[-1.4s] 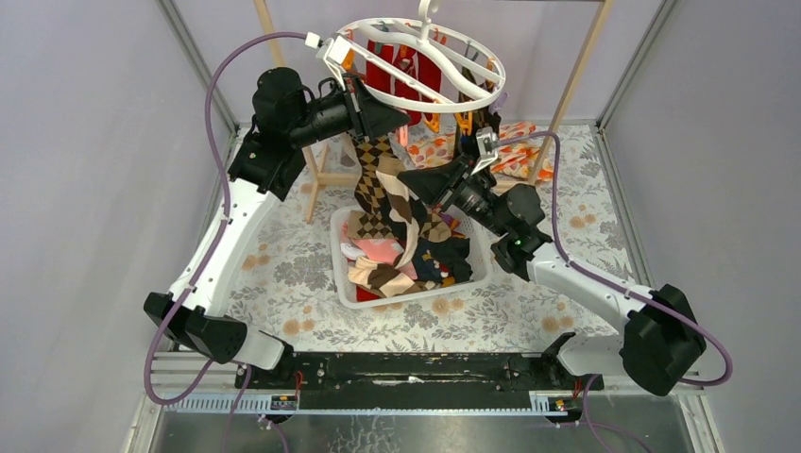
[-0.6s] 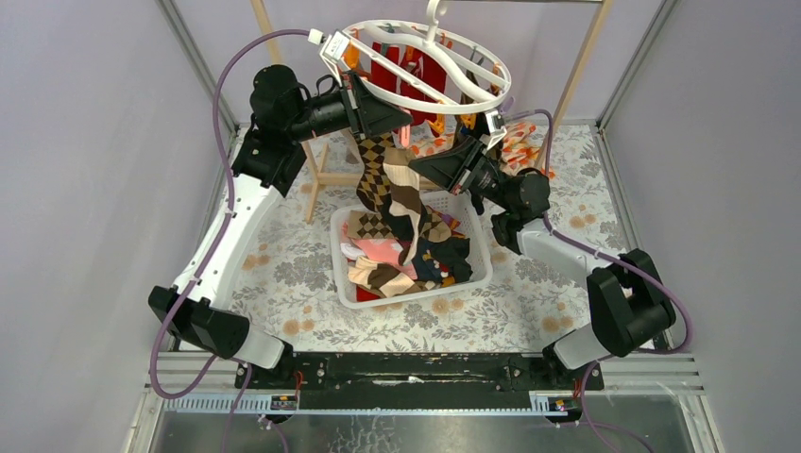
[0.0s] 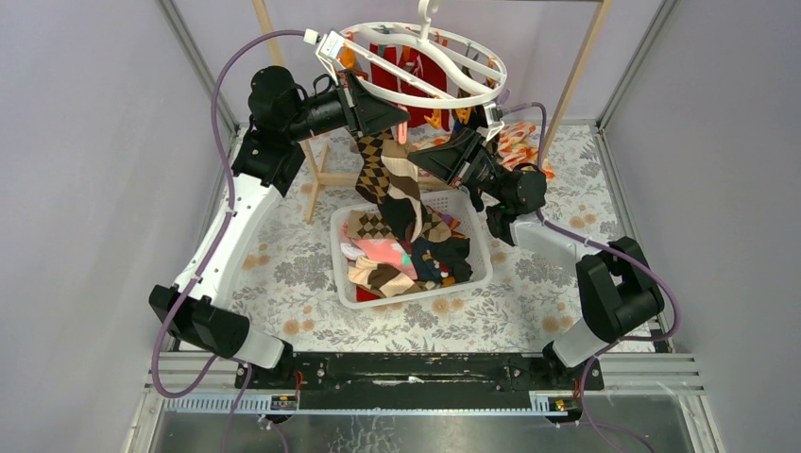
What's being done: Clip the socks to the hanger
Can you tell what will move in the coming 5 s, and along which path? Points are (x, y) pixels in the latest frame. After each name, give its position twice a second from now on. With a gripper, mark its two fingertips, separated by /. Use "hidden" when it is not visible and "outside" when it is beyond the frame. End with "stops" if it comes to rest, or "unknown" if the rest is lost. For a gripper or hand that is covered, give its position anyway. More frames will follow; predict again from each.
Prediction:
brown and cream striped sock: (403, 190) (403, 189) (403, 187) (403, 186) (405, 186) (407, 185) (413, 182) (426, 178) (440, 171) (454, 165) (459, 168)
brown argyle sock: (373, 171) (372, 172) (371, 172) (371, 173) (373, 173) (375, 174) (376, 172) (379, 171) (392, 175) (405, 179) (412, 183)
robot's left gripper: (409, 114)/(411, 114) (409, 113)/(410, 114) (408, 114)/(409, 115) (408, 115)/(409, 115) (408, 115)/(409, 116) (406, 119)/(409, 120) (403, 125)/(413, 131) (372, 128)/(396, 139) (353, 148)/(378, 156) (362, 163)/(383, 170) (362, 140)/(384, 143)
robot's right gripper: (409, 154)/(409, 154) (411, 155)/(410, 155) (411, 155)/(411, 154) (413, 147)/(413, 147) (415, 140)/(415, 140) (412, 138)/(412, 137) (411, 139)/(410, 137) (422, 154)/(427, 143) (391, 240)/(408, 225) (456, 167)/(472, 157) (480, 117)/(489, 111)

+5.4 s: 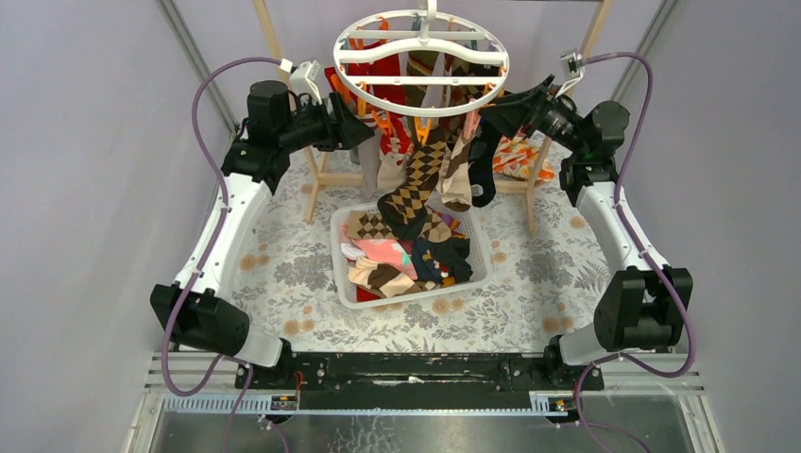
brown and cream striped sock: (457, 168) (458, 166) (444, 168) (429, 170) (405, 168) stops
brown argyle sock: (414, 183) (414, 180) (403, 178) (390, 175) (372, 165) (372, 164) (369, 161) (370, 161) (371, 161) stops
robot's left gripper: (352, 131)/(373, 131) (347, 121)/(366, 119) (346, 119)/(362, 116) (337, 115)/(353, 112) (327, 124)/(346, 128) (386, 163)/(402, 172) (392, 135)/(403, 144) (384, 111)/(400, 119) (380, 108)/(398, 114) (377, 110)/(395, 116) (373, 111)/(392, 118)
robot's right gripper: (480, 109)/(489, 100) (482, 106)/(491, 96) (464, 112)/(473, 103) (462, 119)/(469, 115) (416, 124)/(424, 121) (389, 126)/(399, 124) (391, 130)/(403, 128) (406, 143)/(418, 141) (440, 149)/(452, 148) (425, 147)/(441, 144) (419, 133)/(438, 131)

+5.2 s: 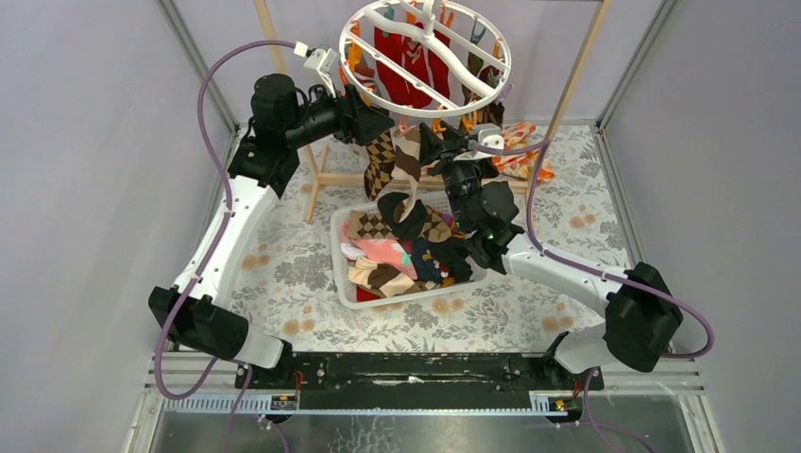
brown and cream striped sock: (407, 166) (418, 171) (413, 167) (408, 164) (407, 170) (400, 173) (402, 172) (403, 169) (392, 161) (377, 152) (373, 150)
round white clip hanger: (425, 60) (431, 63) (429, 61) (426, 60) (422, 61) (422, 62) (430, 61) (434, 61) (424, 58) (409, 53) (406, 53)
brown argyle sock: (379, 160) (389, 160) (381, 157) (374, 154) (372, 158) (369, 158) (373, 155) (380, 148) (371, 142) (356, 139) (353, 139)
robot's left gripper: (373, 112)/(392, 119) (368, 109)/(387, 116) (364, 108)/(382, 114) (358, 108)/(375, 115) (400, 132)/(416, 146) (413, 124)/(433, 132) (415, 122)/(434, 129) (417, 116)/(433, 120) (414, 106)/(418, 106) (394, 101)/(397, 101) (397, 108)/(399, 108)
robot's right gripper: (422, 123)/(440, 121) (435, 133)/(442, 131) (430, 134)/(441, 131) (429, 135)/(435, 133) (416, 132)/(422, 130) (414, 134)/(420, 132) (414, 134)/(420, 132) (412, 131)/(418, 129) (390, 143)/(416, 132) (418, 177)/(452, 161) (366, 245)/(390, 226)

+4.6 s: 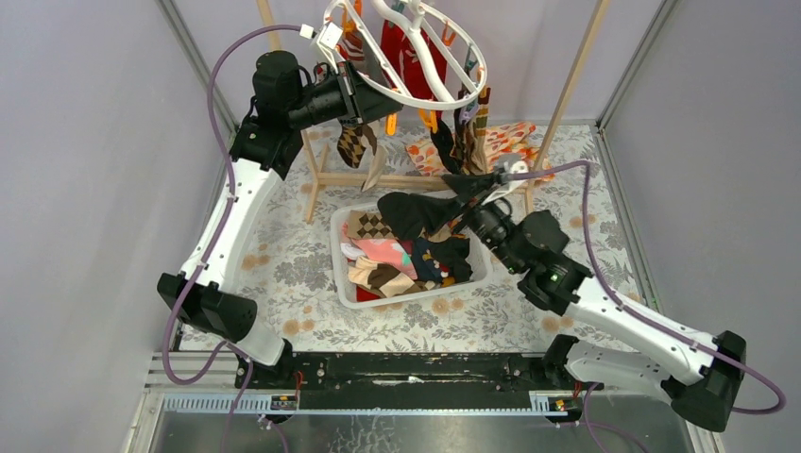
pink sock with mint spots: (386, 254) (384, 253) (381, 252) (381, 251) (382, 250) (383, 249) (384, 247) (419, 254) (456, 251) (446, 259) (416, 271)
robot's right gripper: (409, 195)/(440, 177) (359, 257)/(381, 236) (369, 264)/(385, 244) (373, 262)/(389, 244) (367, 250)/(385, 234) (376, 242)/(376, 242) (381, 232)/(381, 232) (414, 236)/(414, 236) (462, 231)/(462, 231) (440, 245)/(440, 245) (399, 251)/(415, 256)

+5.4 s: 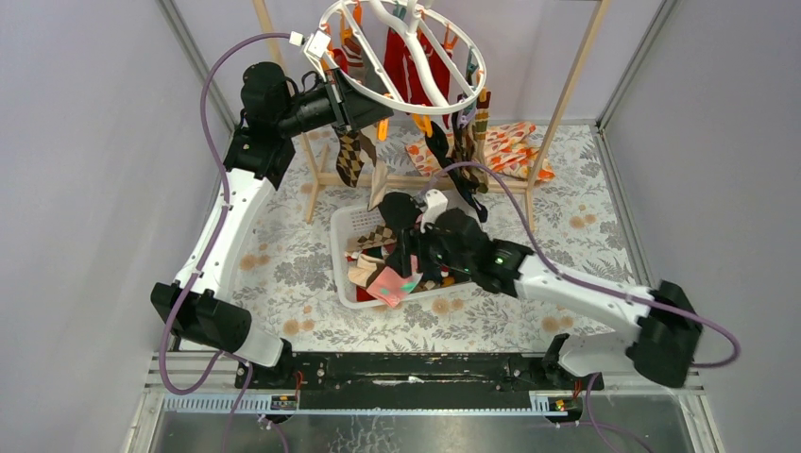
pink sock with mint spots: (394, 280) (410, 261) (425, 242) (424, 243) (421, 244) (407, 242) (418, 220) (409, 211) (404, 205) (400, 196) (390, 194)
robot's right gripper: (386, 262)/(409, 251) (398, 313)/(402, 279) (393, 324)/(390, 292) (393, 311)/(392, 294) (389, 298)/(389, 298) (395, 232)/(395, 232) (395, 193)/(395, 193) (380, 177)/(380, 177) (383, 164)/(383, 164) (391, 158)/(391, 158) (391, 156)/(391, 156)

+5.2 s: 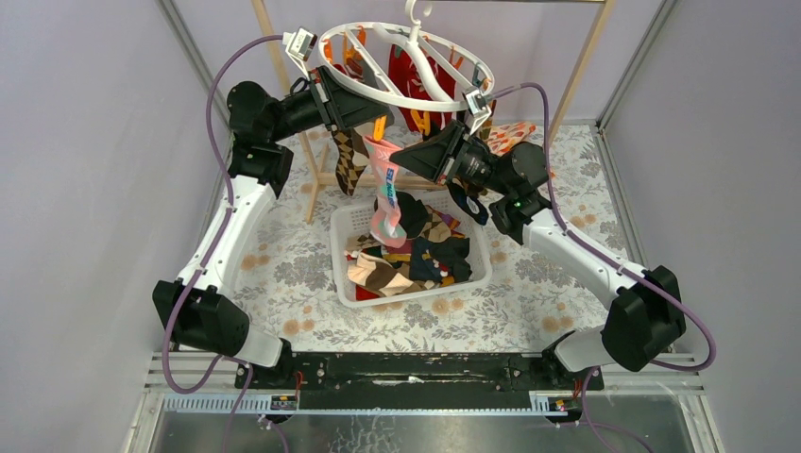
pink sock with mint spots: (386, 193) (387, 193) (399, 194) (397, 196) (389, 193) (394, 191) (400, 189) (402, 188) (385, 191) stops
robot's right gripper: (391, 155)/(391, 155) (393, 148)/(393, 148) (396, 139)/(396, 139) (394, 145)/(394, 145) (389, 144)/(389, 144) (386, 140)/(386, 140) (391, 133)/(391, 133) (389, 129)/(389, 129) (385, 144)/(385, 144) (384, 145)/(384, 145) (386, 138)/(386, 138)

